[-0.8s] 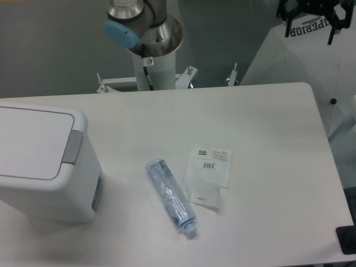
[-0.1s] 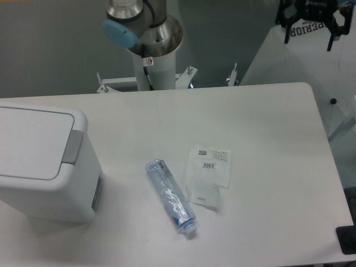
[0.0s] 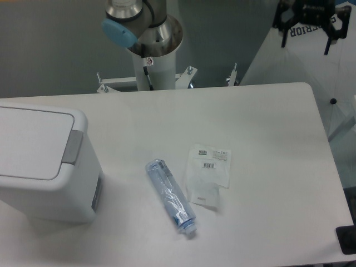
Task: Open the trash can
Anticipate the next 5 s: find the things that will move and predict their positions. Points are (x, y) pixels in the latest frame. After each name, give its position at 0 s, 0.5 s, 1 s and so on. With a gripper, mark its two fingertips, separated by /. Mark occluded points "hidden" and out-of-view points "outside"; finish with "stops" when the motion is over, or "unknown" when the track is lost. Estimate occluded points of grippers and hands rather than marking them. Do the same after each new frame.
gripper: (335, 32)/(294, 27) (310, 71)/(265, 74) (247, 96)/(206, 103) (206, 115)/(167, 122) (213, 107)/(170, 115) (220, 110)/(176, 118) (217, 121)/(175, 129) (212, 123)/(170, 130) (221, 127)/(176, 135) (210, 140)/(166, 148) (153, 142)/(111, 144)

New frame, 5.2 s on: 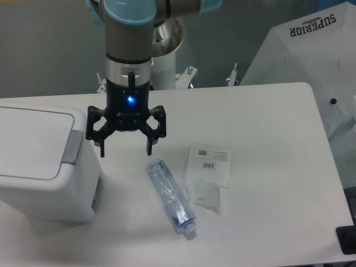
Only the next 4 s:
gripper: (149, 143)/(106, 145) (135, 137)/(90, 137) (126, 140)/(82, 139) (127, 140)/(83, 140) (127, 142)/(84, 141) (128, 142)/(84, 142) (128, 142)/(85, 142) (128, 144)/(85, 144) (133, 138)/(88, 138)

